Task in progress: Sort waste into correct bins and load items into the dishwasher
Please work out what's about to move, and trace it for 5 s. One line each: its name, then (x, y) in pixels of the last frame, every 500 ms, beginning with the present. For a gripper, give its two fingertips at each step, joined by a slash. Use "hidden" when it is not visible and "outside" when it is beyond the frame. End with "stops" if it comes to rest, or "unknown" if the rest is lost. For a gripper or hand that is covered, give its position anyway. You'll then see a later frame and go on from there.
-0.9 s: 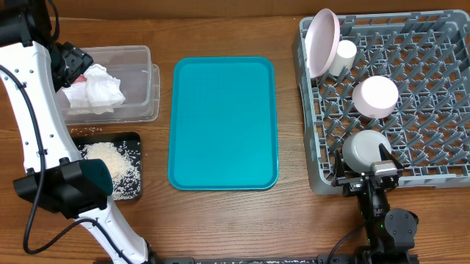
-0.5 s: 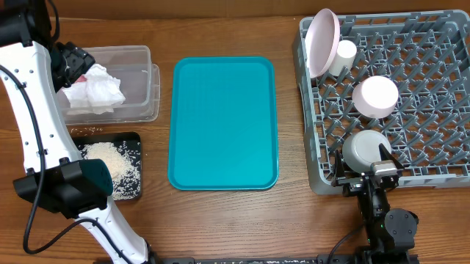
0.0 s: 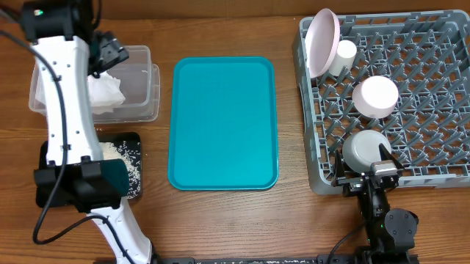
robot's left gripper: (79, 82)/(115, 61) (87, 70)/(123, 49) (106, 83)/(144, 72) (121, 123)/(159, 119) (139, 148)/(175, 147) (141, 149)/(179, 152) (139, 154)/(178, 158) (135, 153)/(175, 156) stops

